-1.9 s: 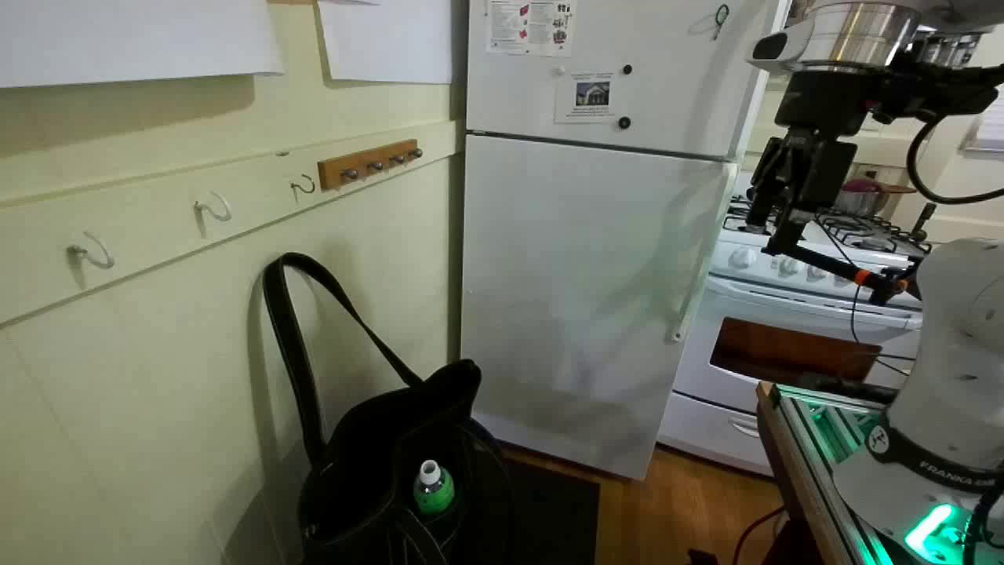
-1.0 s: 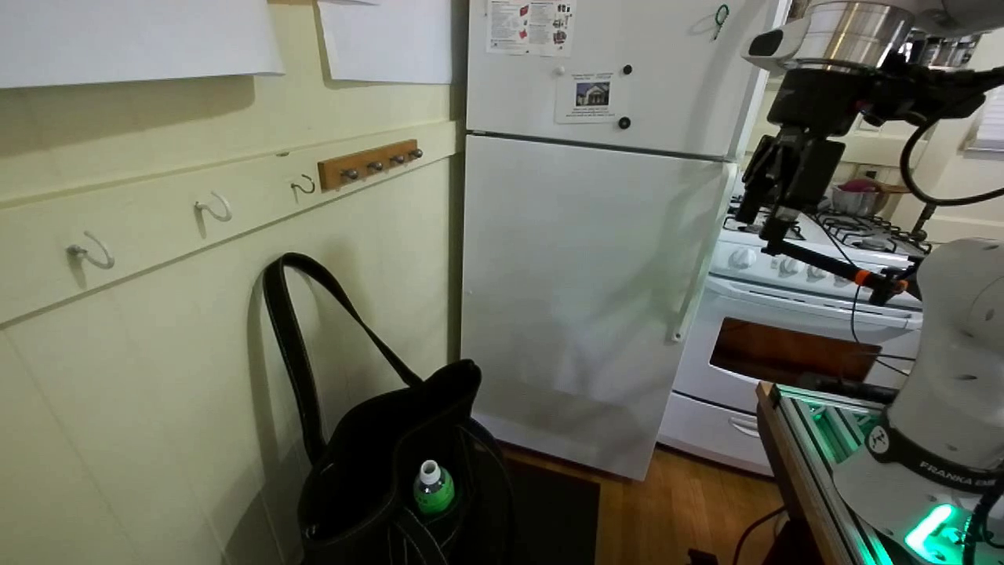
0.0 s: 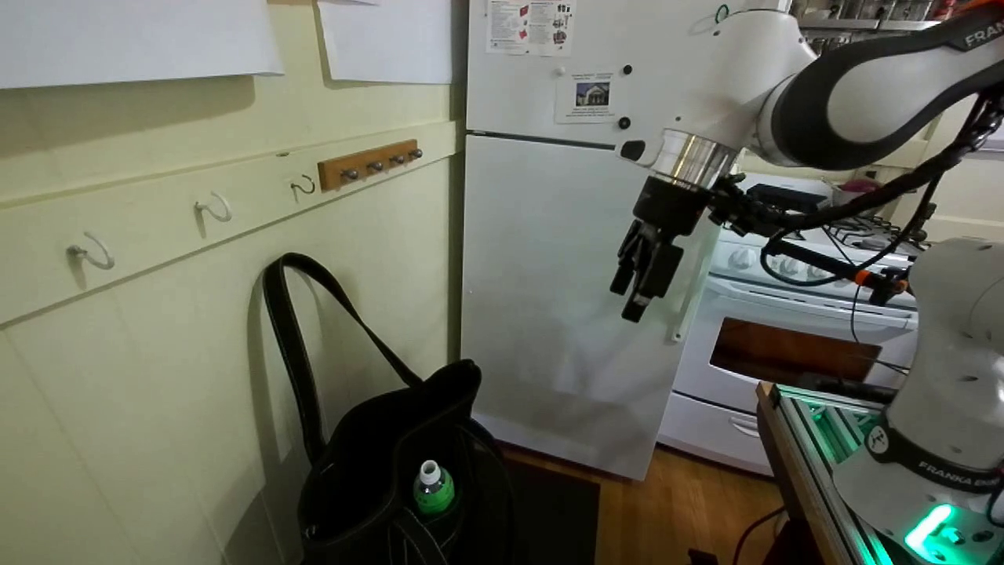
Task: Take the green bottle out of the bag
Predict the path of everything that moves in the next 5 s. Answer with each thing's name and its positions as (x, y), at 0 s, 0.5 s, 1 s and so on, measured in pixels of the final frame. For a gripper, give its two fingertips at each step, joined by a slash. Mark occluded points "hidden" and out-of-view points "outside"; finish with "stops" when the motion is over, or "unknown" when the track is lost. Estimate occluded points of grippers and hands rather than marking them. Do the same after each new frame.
gripper: (616, 293)/(629, 319) (609, 300)/(621, 327) (602, 326)/(604, 354) (550, 361)/(544, 396) (505, 391)/(496, 431) (488, 427)/(476, 473) (486, 429)/(474, 475) (474, 438)/(461, 485) (447, 443)/(433, 490) (433, 458)/(427, 480) (433, 452)/(428, 469)

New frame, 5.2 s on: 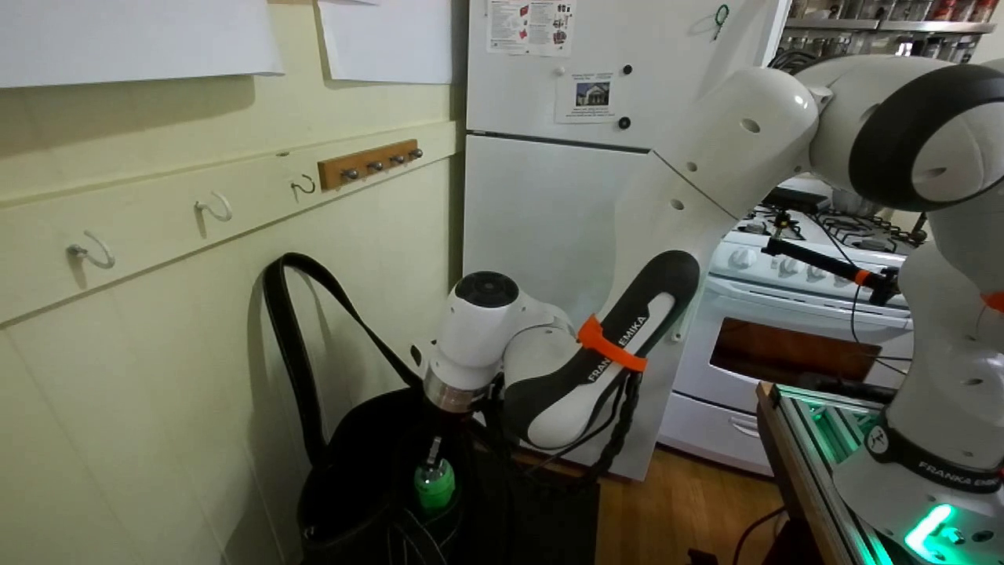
green bottle with white cap: (435, 488) (438, 477) (445, 457) (461, 440) (477, 424) (481, 418) (507, 452) (535, 502) (551, 510) (570, 510) (578, 497)
gripper: (433, 450)/(428, 466) (439, 440)/(435, 457) (455, 414)/(452, 431) (473, 399)/(470, 417) (496, 385)/(493, 402) (506, 376)/(503, 394) (530, 401)/(530, 418) (553, 441)/(556, 459) (558, 448)/(561, 464) (574, 459)/(576, 475) (584, 444)/(586, 459)

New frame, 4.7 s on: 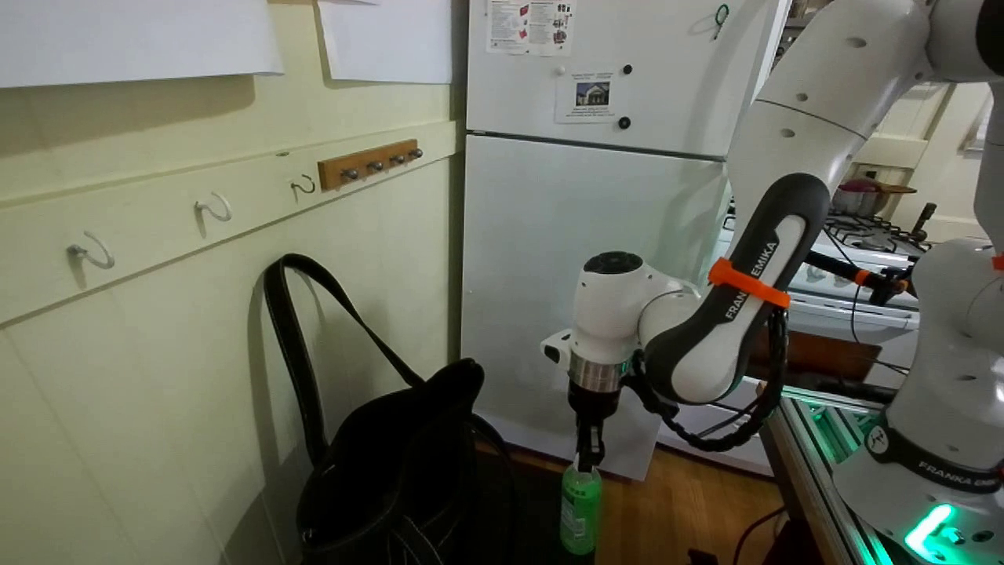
green bottle with white cap: (580, 507) (576, 488) (565, 501) (560, 515) (558, 523) (554, 527) stops
gripper: (581, 455)/(583, 470) (582, 441)/(582, 456) (571, 454)/(570, 468) (571, 472)/(569, 486) (569, 476)/(567, 489) (564, 480)/(561, 493) (562, 477)/(557, 500) (562, 466)/(555, 504) (559, 459)/(552, 498) (561, 445)/(556, 486) (567, 435)/(562, 477)

